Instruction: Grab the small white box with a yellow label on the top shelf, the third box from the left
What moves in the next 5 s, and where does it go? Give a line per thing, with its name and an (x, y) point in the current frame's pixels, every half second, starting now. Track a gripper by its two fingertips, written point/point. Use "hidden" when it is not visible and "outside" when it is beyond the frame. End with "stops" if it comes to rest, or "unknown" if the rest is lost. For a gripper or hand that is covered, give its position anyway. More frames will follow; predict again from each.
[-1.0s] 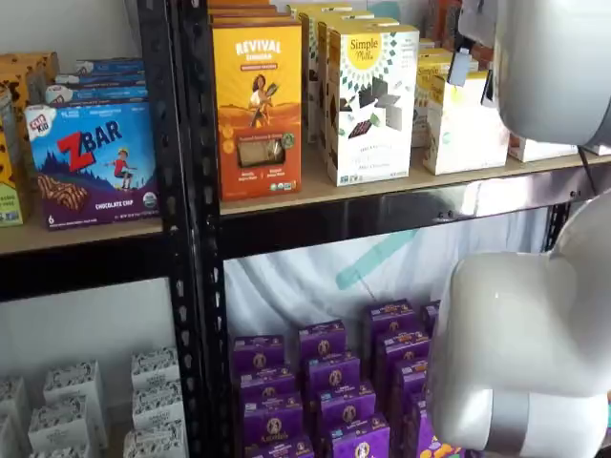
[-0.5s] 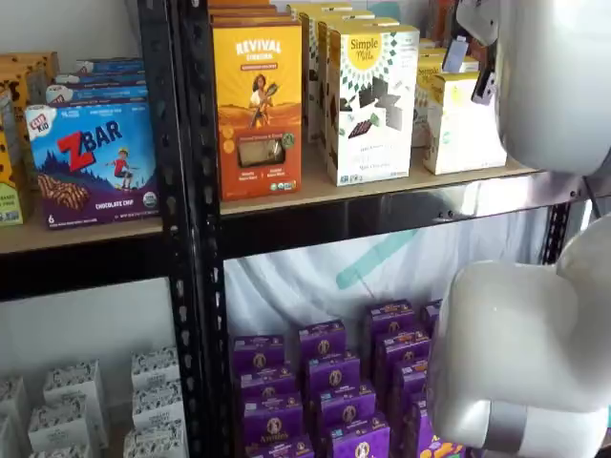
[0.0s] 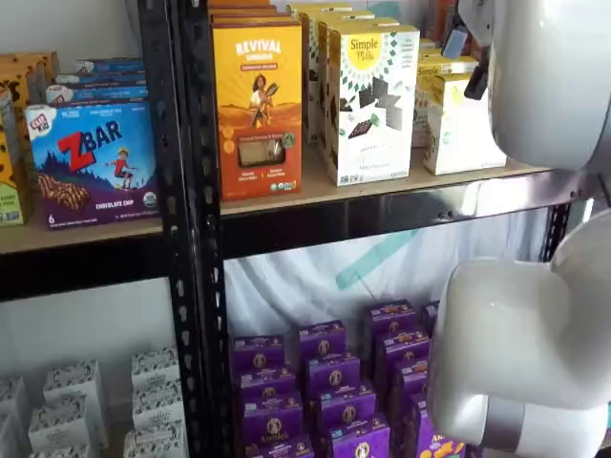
small white and yellow box: (467, 123) (467, 123) (467, 123) (467, 123) (467, 123) (467, 123) (469, 123) (470, 123) (470, 123) (474, 125) (482, 135)
robot gripper: (449, 59)/(473, 98) (444, 64)/(467, 101) (444, 71)/(470, 103) (451, 76)/(478, 105) (453, 78)/(480, 108) (452, 81)/(476, 111) (453, 85)/(471, 113) (455, 92)/(467, 113) (457, 95)/(465, 112) (462, 96)/(468, 112) (469, 104)/(477, 120)

